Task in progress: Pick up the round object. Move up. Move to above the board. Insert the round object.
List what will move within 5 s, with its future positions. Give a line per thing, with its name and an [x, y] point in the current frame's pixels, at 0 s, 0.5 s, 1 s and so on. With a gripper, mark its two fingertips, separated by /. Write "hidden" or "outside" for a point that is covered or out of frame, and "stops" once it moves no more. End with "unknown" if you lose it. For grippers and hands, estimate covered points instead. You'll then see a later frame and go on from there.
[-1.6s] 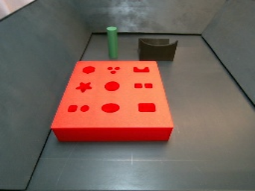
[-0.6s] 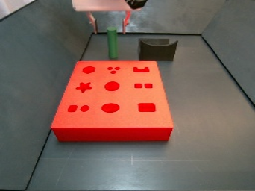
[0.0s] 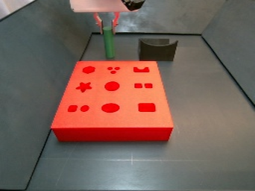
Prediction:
green cylinder peg: [109, 42] [108, 42] [108, 41] [108, 38] [107, 25] [106, 12] [105, 1] hidden [108, 1] [114, 2] [120, 3]
gripper: [115, 33]/[104, 34] [115, 34]/[104, 34] [114, 35]/[103, 35] [114, 29]/[103, 29] [113, 10]/[101, 11] outside outside outside outside outside outside

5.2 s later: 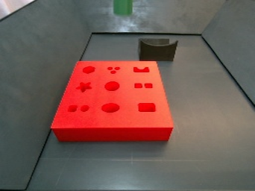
green cylinder peg: [123, 3] [124, 14] [132, 27] [133, 41] [132, 50] [129, 56] [125, 61] [122, 63] [117, 65] [113, 67] [110, 71]
gripper: outside outside [146, 13]/[126, 13] [146, 25]/[126, 25] [143, 40]/[125, 39] [138, 47]/[121, 46] [136, 49]/[118, 48] [132, 52]/[114, 50] [128, 54]/[111, 52] [123, 57]/[106, 55] [121, 61]/[104, 59]

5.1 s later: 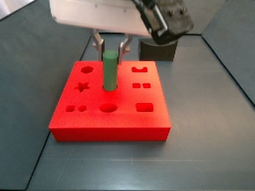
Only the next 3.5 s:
green cylinder peg: [110, 72] [110, 79] [110, 78] [109, 78] [103, 82] [102, 85] stops
red board with shaped holes: [111, 100] [110, 100] [110, 100] [109, 100] [102, 100] stops
gripper: [121, 64]/[104, 62] [120, 71]/[104, 68] [121, 70]/[105, 67] [119, 72]/[103, 68] [113, 75]/[97, 72] [111, 78]/[95, 75] stops

